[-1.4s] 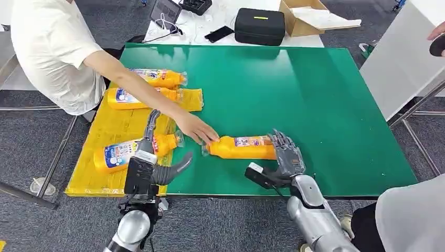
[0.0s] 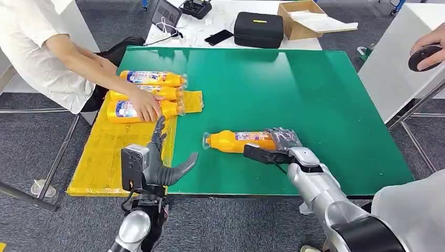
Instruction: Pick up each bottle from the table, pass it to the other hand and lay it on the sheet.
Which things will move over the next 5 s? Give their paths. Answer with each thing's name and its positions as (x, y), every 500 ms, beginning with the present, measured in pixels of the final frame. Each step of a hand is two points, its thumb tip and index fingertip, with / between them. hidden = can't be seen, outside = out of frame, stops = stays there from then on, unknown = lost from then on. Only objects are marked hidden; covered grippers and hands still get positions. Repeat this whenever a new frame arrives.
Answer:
orange juice bottle: (245, 141) (246, 138) (247, 134) (235, 139) (219, 146) (205, 154) (199, 150) (189, 144) (170, 140) (139, 142) (122, 135)
left robot hand: (196, 155)/(163, 117) (210, 171)/(184, 130) (224, 187)/(205, 143) (226, 186)/(207, 143) (225, 181)/(201, 141) (222, 171)/(190, 141) (218, 161)/(188, 140) (211, 152)/(180, 134) (195, 149)/(164, 128) (152, 162)/(135, 121) (133, 150)/(123, 118)
right robot hand: (264, 152)/(268, 130) (257, 156)/(264, 133) (249, 161)/(260, 135) (238, 166)/(247, 137) (227, 172)/(232, 140) (220, 178)/(219, 144) (212, 175)/(212, 142) (204, 173)/(206, 137) (207, 174)/(221, 132) (260, 153)/(289, 122) (292, 151)/(310, 121)
human hand on the left: (163, 98)/(161, 116) (168, 79)/(171, 92) (174, 59)/(180, 68) (175, 55)/(182, 63) stops
human hand on the right: (419, 68)/(411, 52) outside outside outside outside outside outside outside (441, 51)/(433, 72) (431, 138)/(426, 132) (382, 115)/(372, 129)

